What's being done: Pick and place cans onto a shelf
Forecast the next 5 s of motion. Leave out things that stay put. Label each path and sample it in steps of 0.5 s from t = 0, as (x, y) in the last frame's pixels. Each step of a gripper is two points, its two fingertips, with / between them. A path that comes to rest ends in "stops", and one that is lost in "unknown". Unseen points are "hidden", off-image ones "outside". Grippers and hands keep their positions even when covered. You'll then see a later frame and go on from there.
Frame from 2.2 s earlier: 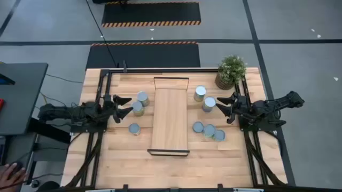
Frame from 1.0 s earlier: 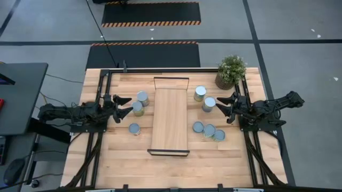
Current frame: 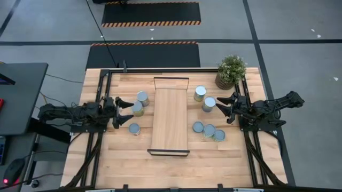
robot's left gripper: (134, 105)/(133, 115) (133, 105)/(133, 116) (136, 98)/(139, 109) (139, 95)/(144, 104) (141, 96)/(146, 107) (140, 96)/(145, 106) (129, 106)/(134, 116) (130, 108)/(137, 117) (135, 106)/(142, 115) (136, 104)/(143, 113) (138, 110)/(144, 119)
robot's right gripper: (216, 104)/(217, 98) (218, 101)/(219, 95) (224, 90)/(227, 85) (229, 81)/(232, 78) (222, 88)/(225, 83) (218, 89)/(220, 84) (209, 87)/(212, 81) (200, 92)/(203, 85) (197, 96)/(199, 89) (194, 98)/(196, 91) (194, 98)/(196, 91)

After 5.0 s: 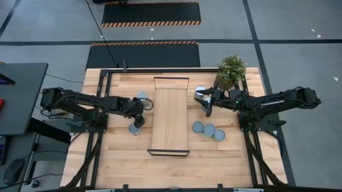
green-labelled tall can: (139, 110) (154, 109) (174, 99) (179, 96) (180, 98) (180, 99) (180, 99) (180, 99) (180, 99) (180, 98) (182, 96)
robot's left gripper: (138, 110)/(144, 119) (152, 103)/(157, 112) (172, 94)/(174, 104) (178, 93)/(179, 104) (178, 91)/(180, 104) (179, 91)/(180, 104) (179, 91)/(181, 103) (181, 89)/(182, 102) (172, 87)/(173, 100) (173, 85)/(175, 98) (171, 84)/(174, 97)

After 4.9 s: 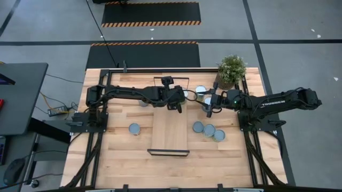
robot's left gripper: (173, 82)/(175, 95) (163, 91)/(166, 104) (156, 93)/(160, 105) (149, 91)/(155, 103) (140, 99)/(145, 111) (131, 99)/(136, 110) (129, 98)/(136, 106) (136, 96)/(143, 106) (142, 94)/(147, 104) (144, 94)/(149, 104) (144, 93)/(149, 101)
robot's right gripper: (195, 100)/(196, 93) (193, 104)/(194, 96) (188, 101)/(190, 94) (185, 103)/(186, 96) (189, 100)/(191, 94) (191, 102)/(192, 95) (189, 102)/(191, 96) stops

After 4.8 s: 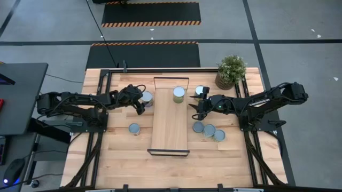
grey-labelled tall can: (147, 99) (147, 94) (160, 96) (164, 97) (166, 97) stops
robot's left gripper: (144, 94)/(149, 102) (144, 88)/(148, 97) (157, 91)/(161, 99) (162, 91)/(166, 101) (162, 91)/(166, 101) (162, 91)/(167, 103) (160, 88)/(165, 100) (159, 91)/(164, 103) (153, 94)/(158, 107) (152, 101)/(156, 112) (148, 103)/(152, 114)

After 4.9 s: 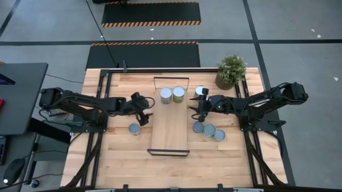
pale green tall can: (200, 93) (200, 93) (200, 93) (200, 93) (200, 93) (200, 93) (199, 94) (198, 95) (195, 104) (190, 108) (185, 110)
robot's left gripper: (149, 103)/(153, 114) (154, 97)/(158, 109) (153, 94)/(157, 106) stops
robot's right gripper: (188, 106)/(189, 99) (191, 99)/(193, 92) (195, 95)/(198, 85) (197, 95)/(199, 83) (198, 96)/(199, 83) (199, 98)/(201, 88) (198, 98)/(200, 88) (199, 99)/(201, 89) (194, 107)/(195, 97) (184, 115)/(185, 103) (183, 117)/(184, 105)

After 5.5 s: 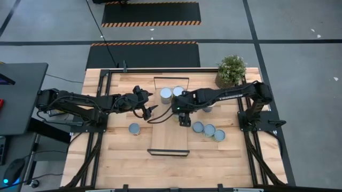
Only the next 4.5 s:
pale green tall can: (180, 113) (180, 112) (180, 111) (180, 111) (180, 111) (179, 108) (179, 106) (179, 106) (179, 106) (175, 107)
robot's right gripper: (180, 118)/(181, 106) (179, 115)/(181, 101) (178, 115)/(179, 101) (180, 116)/(181, 100) (182, 118)/(181, 104) (181, 113)/(179, 99) (179, 112)/(178, 98) (188, 108)/(190, 93) (188, 101)/(191, 88) (182, 104)/(185, 91)

